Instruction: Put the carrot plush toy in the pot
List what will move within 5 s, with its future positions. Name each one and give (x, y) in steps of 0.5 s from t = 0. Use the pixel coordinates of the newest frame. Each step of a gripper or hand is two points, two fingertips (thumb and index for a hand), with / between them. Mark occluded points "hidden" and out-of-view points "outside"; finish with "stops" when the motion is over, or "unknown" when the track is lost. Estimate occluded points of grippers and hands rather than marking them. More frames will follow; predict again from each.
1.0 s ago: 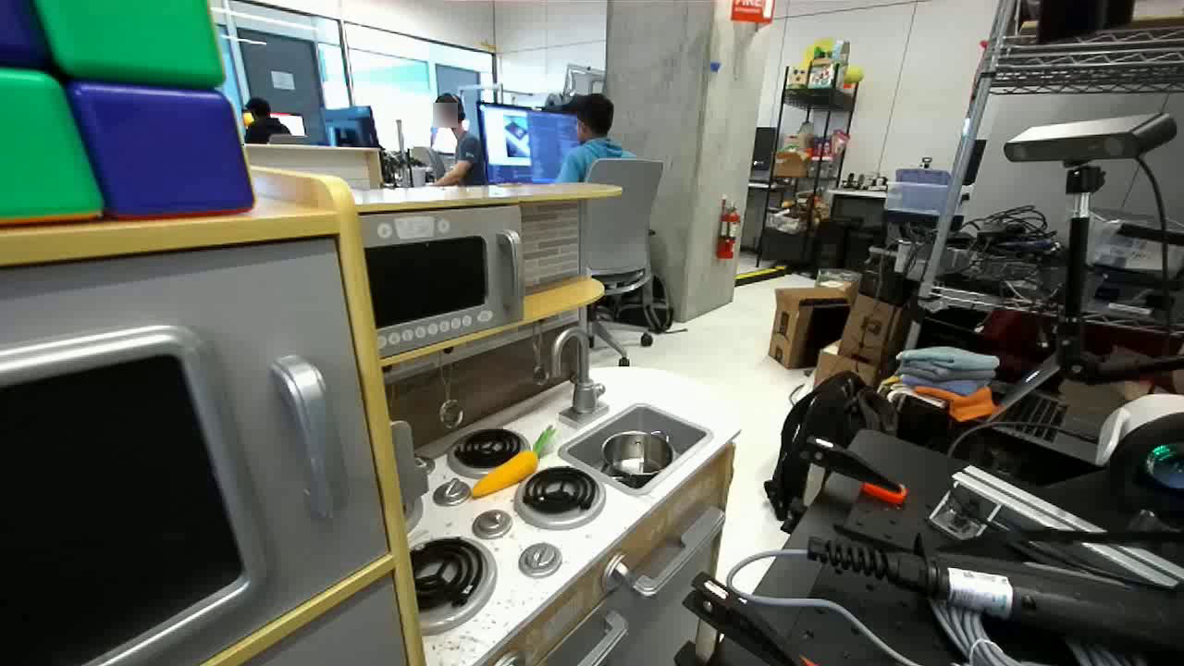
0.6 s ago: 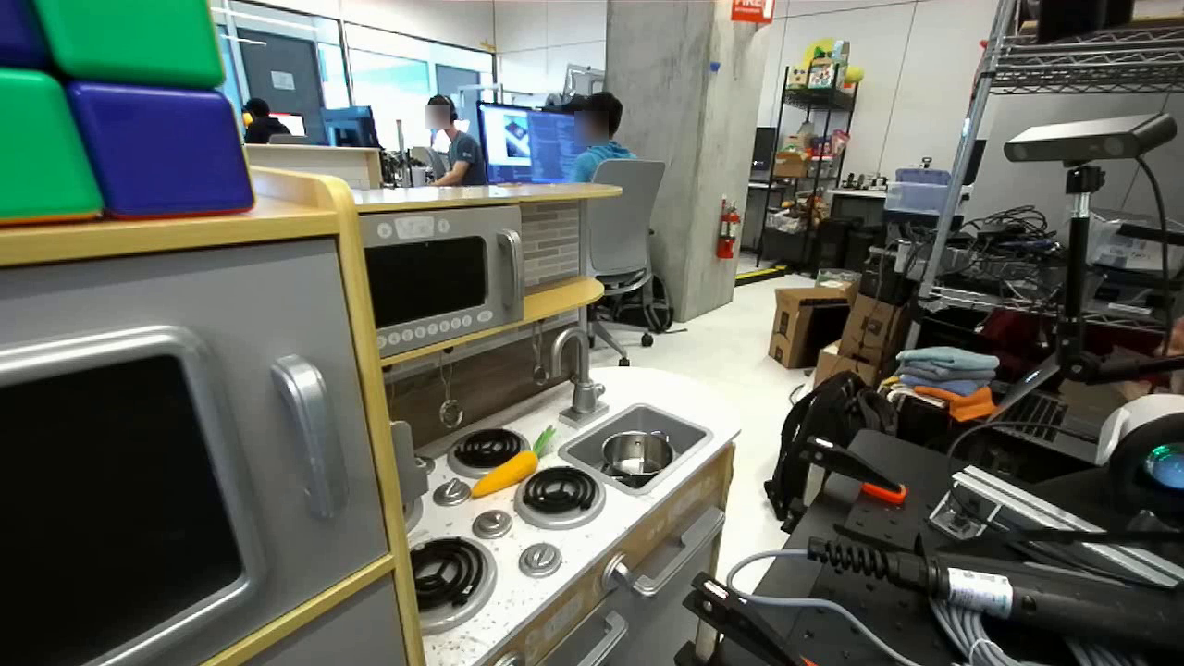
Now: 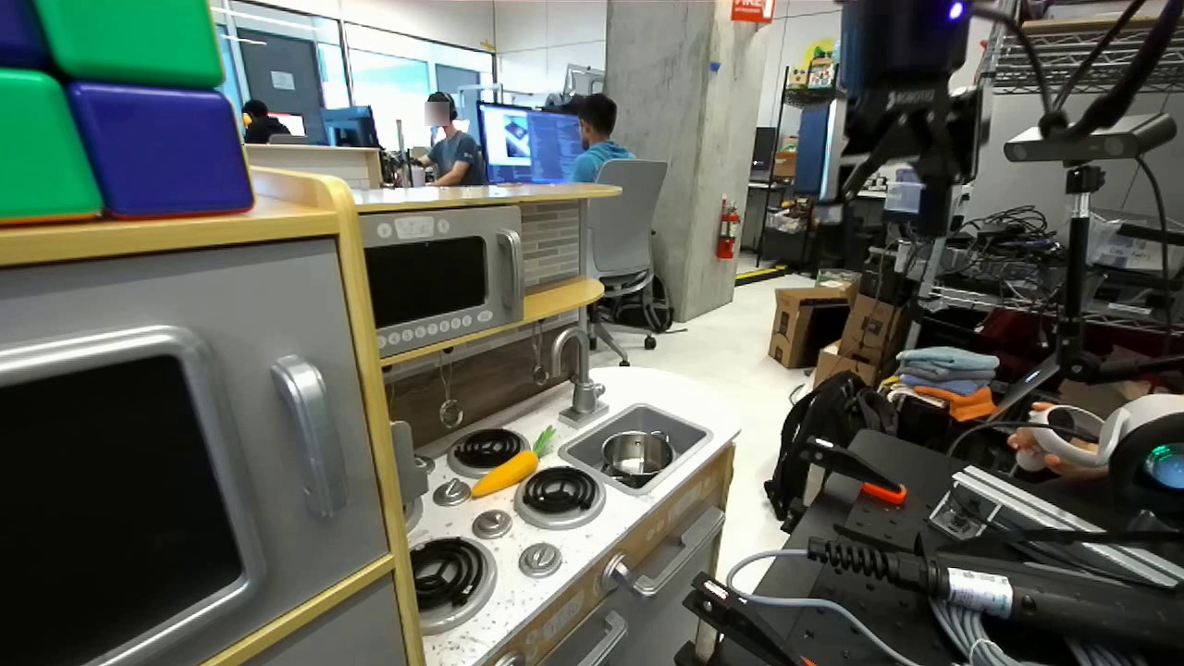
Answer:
human hand: (1032, 414)/(1012, 440) (969, 394)/(949, 413) outside outside (1035, 396)/(1014, 420) (1099, 345)/(1078, 373) (1162, 294)/(1141, 326) (1127, 333)/(1107, 360) (1092, 371)/(1072, 393) (1096, 386)/(1075, 405) (1124, 384)/(1104, 403)
gripper: (923, 244)/(836, 263) (816, 332)/(730, 331) (798, 331)/(717, 327) (745, 350)/(672, 326) (705, 344)/(655, 314) (622, 432)/(594, 392) (570, 442)/(554, 400) (564, 451)/(560, 405) (528, 456)/(538, 411) (536, 460)/(540, 413) (543, 461)/(535, 414)

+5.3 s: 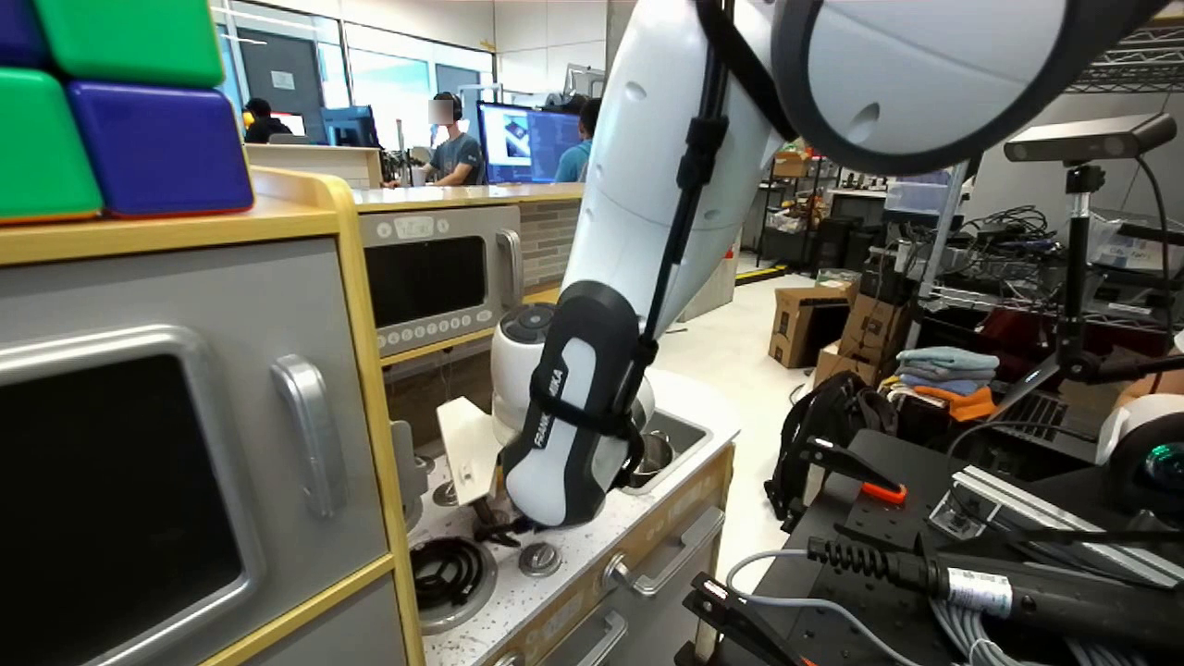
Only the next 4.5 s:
orange carrot plush toy: hidden hidden hidden (512, 468) (512, 469) (511, 472) (518, 466) (553, 446) (605, 437) (645, 425)
human hand: (1140, 383)/(1119, 401) (1123, 384)/(1102, 403) (1107, 385)/(1085, 405) (1091, 387)/(1069, 407) (1089, 384)/(1066, 403) (1095, 377)/(1069, 398) (1151, 307)/(1123, 335) (1157, 287)/(1132, 321) (1149, 277)/(1126, 310) (1135, 267)/(1114, 309)
gripper: (536, 513)/(518, 463) (522, 520)/(500, 468) (520, 496)/(502, 444) (548, 461)/(533, 412) (543, 463)/(534, 427) (531, 445)/(529, 438) (544, 442)/(544, 441) (571, 414)/(570, 413) (634, 420)/(633, 419) (679, 409)/(679, 408)

